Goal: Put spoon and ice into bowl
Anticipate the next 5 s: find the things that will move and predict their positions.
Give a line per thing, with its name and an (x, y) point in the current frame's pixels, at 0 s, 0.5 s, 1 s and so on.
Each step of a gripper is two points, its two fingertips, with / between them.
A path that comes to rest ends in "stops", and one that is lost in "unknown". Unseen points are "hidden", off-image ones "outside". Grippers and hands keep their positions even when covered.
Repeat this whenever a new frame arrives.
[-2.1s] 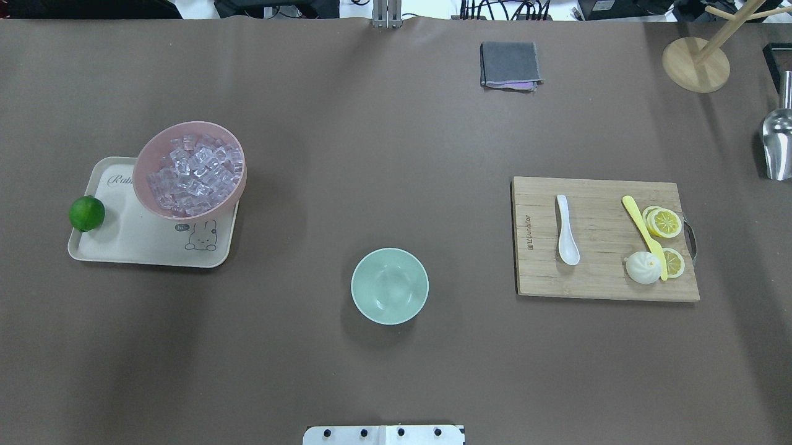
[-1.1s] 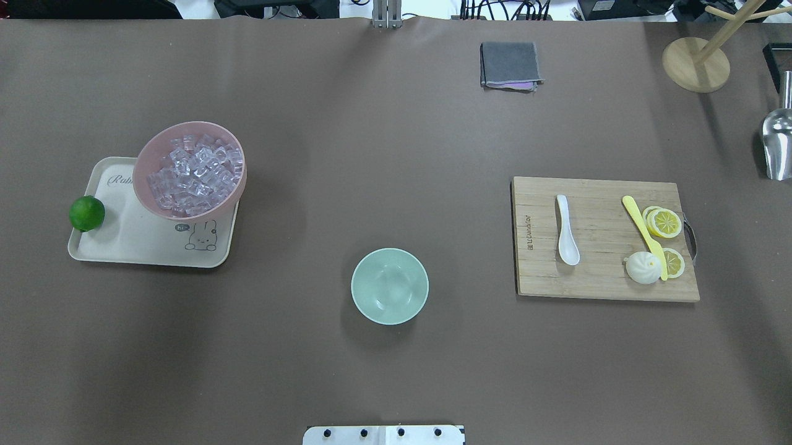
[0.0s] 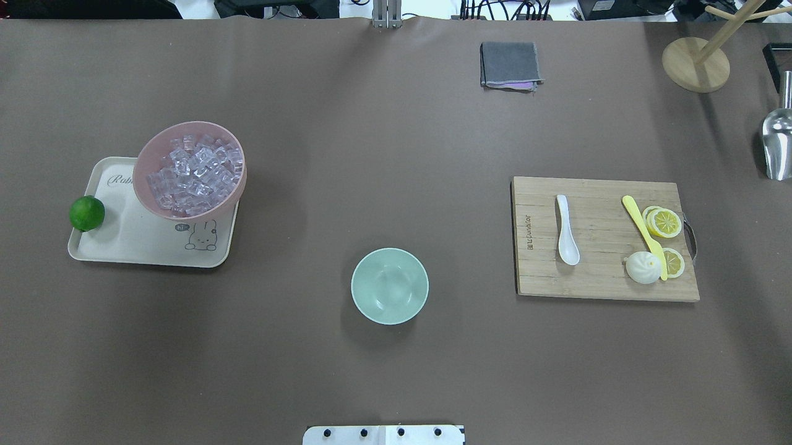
clear ice cube: (213, 195) (213, 195) (213, 195) (213, 195) (213, 195) (213, 195) (213, 195) (213, 195) (228, 182) (245, 167) (305, 183)
robot's left gripper: outside outside (47, 135)/(87, 149) (126, 152)/(167, 166) (160, 164)/(202, 180) (174, 170)/(207, 183) (180, 175)/(212, 188) (187, 181)/(215, 192) (199, 183)/(211, 188) (216, 169)/(229, 173) (298, 174)/(310, 172)
robot's right gripper: outside outside (690, 166)/(740, 159) (617, 186)/(669, 182) (597, 195)/(649, 189) (595, 195)/(646, 190) stops

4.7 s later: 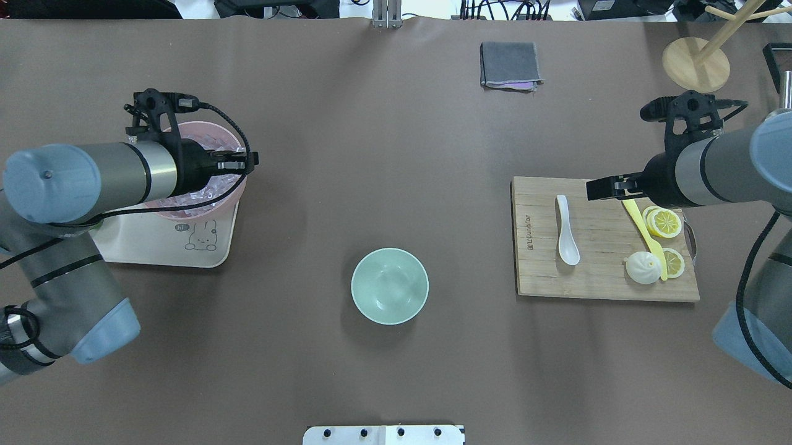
clear ice cube: (252, 161) (338, 205) (385, 278) stops
robot's left gripper: (247, 159)/(260, 160) (330, 205)/(342, 203) (375, 267)/(388, 267) (366, 275)/(403, 274) (362, 261)/(403, 259) (305, 216)/(350, 210) (169, 165)/(220, 168) outside/(22, 143) outside outside outside
robot's right gripper: (591, 194)/(642, 189) (589, 193)/(640, 189) (587, 193)/(638, 188) (586, 192)/(638, 188) (584, 195)/(636, 190) (581, 197)/(632, 194) (581, 201)/(632, 197) (576, 203)/(625, 200) (562, 206)/(607, 205) (550, 213)/(588, 215) (555, 219)/(578, 220)

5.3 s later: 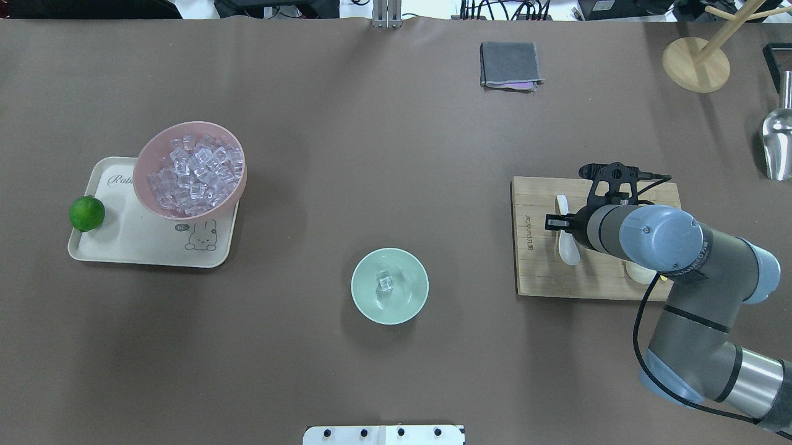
white ceramic spoon: (567, 232) (560, 231) (516, 230) (454, 250) (408, 271) hidden (405, 281) stops
robot's right gripper: (557, 221)/(573, 222) (554, 221)/(562, 222) (517, 213)/(526, 216) (449, 241)/(457, 246) (415, 260)/(424, 265) (401, 245)/(432, 263) (417, 189)/(466, 211) (471, 151)/(525, 165) (576, 136)/(633, 129) (722, 148)/(775, 131) outside

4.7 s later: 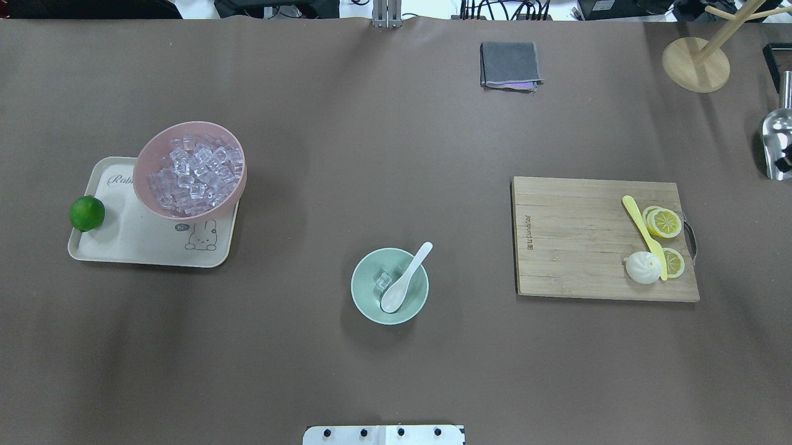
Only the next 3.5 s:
robot's right gripper: (784, 168)/outside outside outside stops

